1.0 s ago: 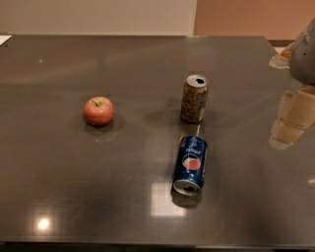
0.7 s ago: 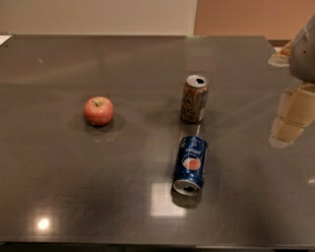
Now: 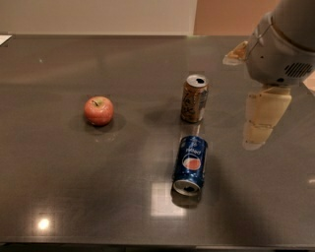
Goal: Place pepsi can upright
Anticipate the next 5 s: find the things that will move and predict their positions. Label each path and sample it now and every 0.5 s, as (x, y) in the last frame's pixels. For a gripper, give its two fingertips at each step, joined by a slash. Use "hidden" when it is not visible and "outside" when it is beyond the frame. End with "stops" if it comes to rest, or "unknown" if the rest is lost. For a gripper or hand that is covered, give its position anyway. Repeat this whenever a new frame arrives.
blue Pepsi can: (190, 165) (190, 165) (190, 165) (190, 165) (190, 165) (190, 165) (190, 165) (184, 164) (183, 165) (180, 161) (171, 154)
robot gripper: (223, 62)/(249, 148) (191, 72)/(237, 158) (161, 89)/(230, 170) (145, 114)/(229, 177) (134, 133)/(224, 181) (134, 143)/(222, 181) (137, 148)/(222, 181) (155, 158)/(205, 179) (162, 163)/(201, 179) (159, 157)/(196, 178) (151, 145)/(185, 175)

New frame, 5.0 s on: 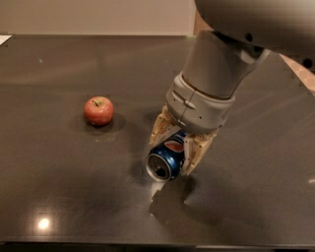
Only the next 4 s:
blue Pepsi can: (171, 154) (165, 149) (158, 143) (156, 140) (157, 140) (161, 141) (164, 143) stops
robot gripper: (151, 145)/(185, 175) (148, 134)/(173, 168) (145, 123)/(161, 162) (149, 118)/(157, 155) (157, 116)/(157, 155) (162, 118)/(161, 155) (167, 121)/(164, 155) (169, 122)/(165, 156) (170, 123)/(166, 156)

